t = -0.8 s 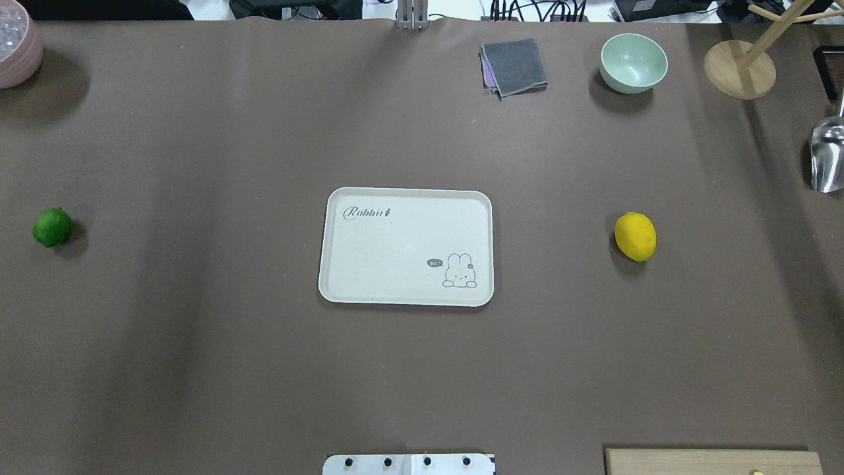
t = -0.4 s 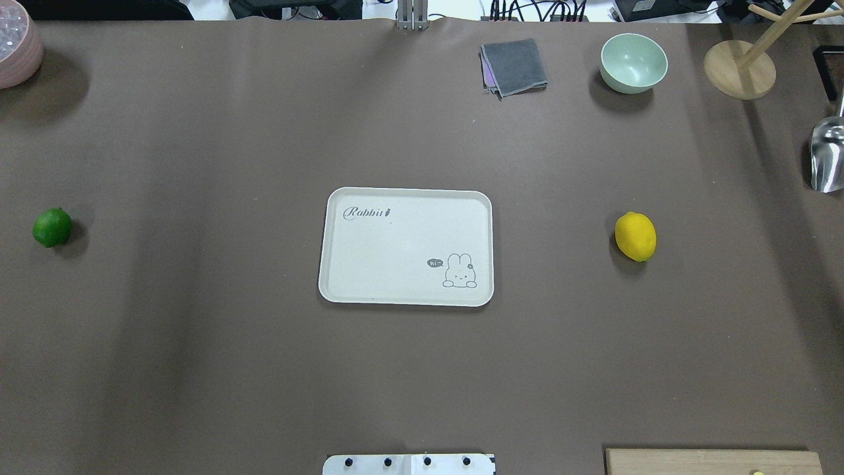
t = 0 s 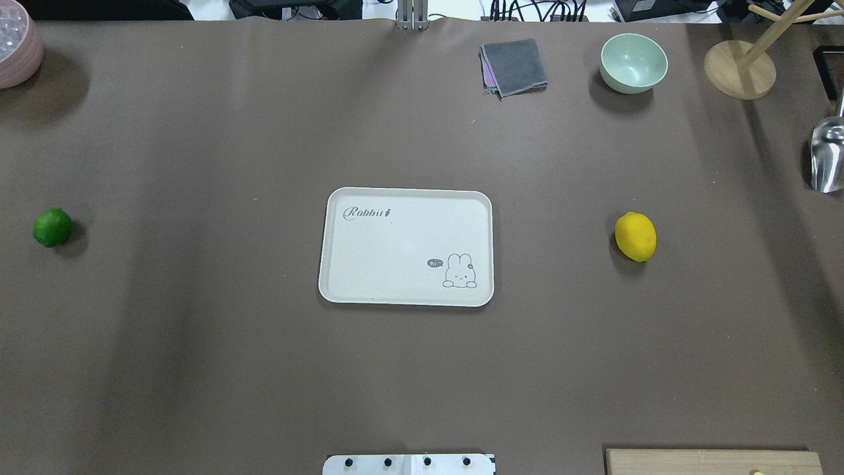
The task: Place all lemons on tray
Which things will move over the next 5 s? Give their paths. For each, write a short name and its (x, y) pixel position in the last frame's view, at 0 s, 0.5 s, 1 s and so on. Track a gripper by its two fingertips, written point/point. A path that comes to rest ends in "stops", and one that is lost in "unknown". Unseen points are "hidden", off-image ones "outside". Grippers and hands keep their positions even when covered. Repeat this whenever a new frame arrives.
green lime-colored lemon: (53, 227) (53, 227) (53, 227) (53, 227) (53, 227) (52, 227) (52, 228) (51, 228) (55, 227) (72, 215) (170, 205)
yellow lemon: (636, 236) (636, 236) (636, 236) (636, 236) (636, 236) (636, 237) (636, 237) (637, 237) (633, 232) (614, 218) (539, 218)
robot's left gripper: outside outside outside outside/(15, 180) outside/(44, 200) (12, 194)/(56, 202) (22, 205)/(66, 212) (20, 222)/(63, 227) (31, 234)/(64, 238) (55, 218)/(81, 221) (150, 200)/(174, 202)
robot's right gripper: outside (833, 166)/outside (713, 169)/(764, 173) (638, 185)/(687, 186) (614, 205)/(660, 203) (623, 218)/(668, 214) (622, 224)/(665, 220) (614, 237)/(657, 232) (618, 245)/(650, 240) (594, 221)/(624, 219) (513, 211)/(546, 213)

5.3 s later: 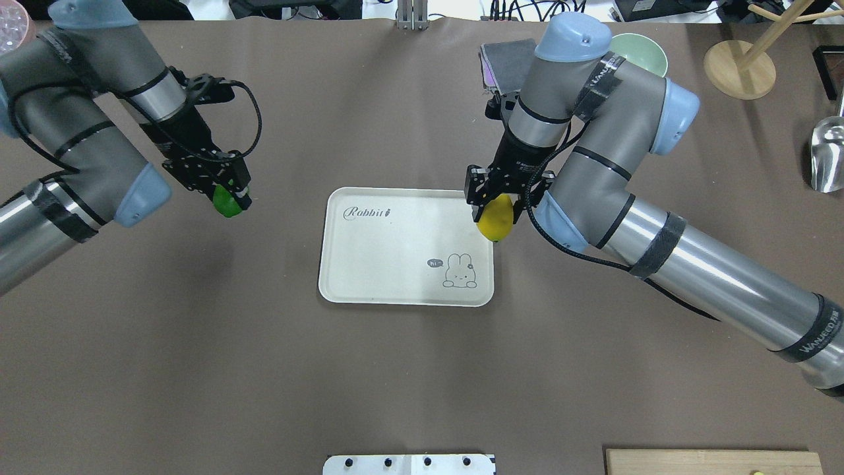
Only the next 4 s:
green lime-colored lemon: (228, 199) (316, 218) (360, 227) (361, 237) stops
yellow lemon: (494, 218) (468, 228) stops
robot's left gripper: (219, 206)/(242, 207) (311, 226)/(334, 225) (351, 236)/(375, 235) (321, 238)/(361, 237) (226, 168)/(271, 157) (75, 131)/(126, 124) outside/(0, 148) outside outside
robot's right gripper: (476, 220)/(508, 221) (449, 232)/(480, 231) (449, 238)/(480, 237) (451, 212)/(497, 213) (515, 170)/(558, 177) (626, 202)/(661, 199) (738, 215)/(774, 209) (842, 188)/outside outside

